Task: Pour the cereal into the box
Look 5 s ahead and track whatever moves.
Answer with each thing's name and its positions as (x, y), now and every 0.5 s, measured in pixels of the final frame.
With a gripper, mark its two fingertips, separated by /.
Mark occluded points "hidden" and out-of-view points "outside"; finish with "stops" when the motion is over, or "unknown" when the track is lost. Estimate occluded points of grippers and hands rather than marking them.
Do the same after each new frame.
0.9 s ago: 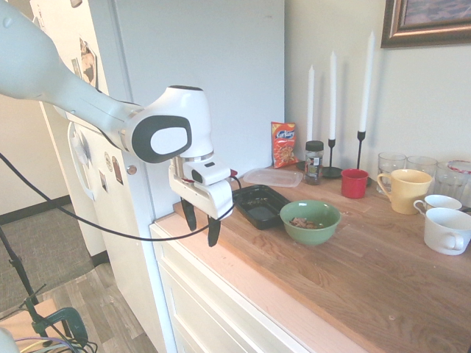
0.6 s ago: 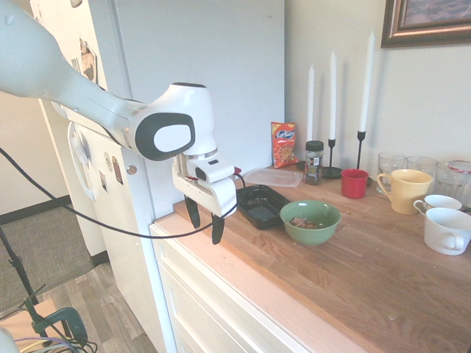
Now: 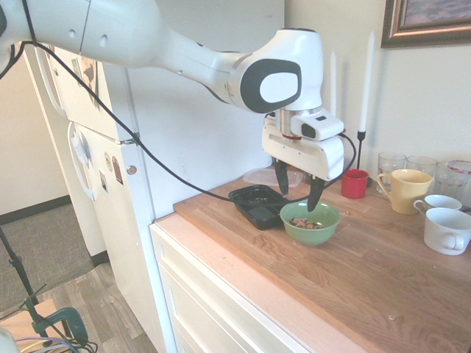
green bowl: (311, 222) (311, 222) (311, 222) (312, 224) (315, 226) (316, 225) (315, 215) (305, 175) (282, 166) (279, 172) (286, 171)
gripper: (311, 208)/(286, 194) (338, 231)/(314, 213) (343, 253)/(320, 234) (342, 256)/(323, 239) (336, 253)/(325, 243) (333, 246)/(329, 243) (335, 232)/(334, 231) (332, 181)/(330, 180) (304, 164)/(302, 164) (299, 163)/(298, 164) (303, 155)/(302, 156)

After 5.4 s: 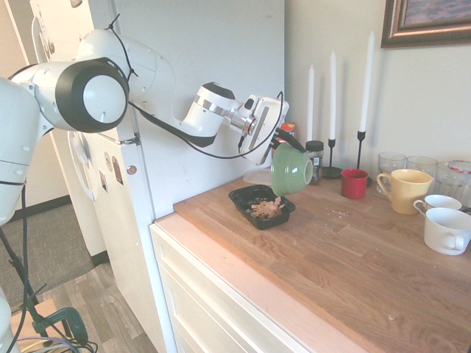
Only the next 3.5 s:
green bowl: (291, 170) (289, 171) (283, 173) (285, 181) (316, 196) (332, 215) (340, 226) (343, 229)
gripper: (302, 150)/(302, 152) (299, 149)/(298, 151) (294, 154)/(294, 155) (305, 172)/(303, 173) (341, 203)/(339, 202) (351, 234)/(349, 232) (357, 249)/(356, 247) (358, 250)/(356, 248)

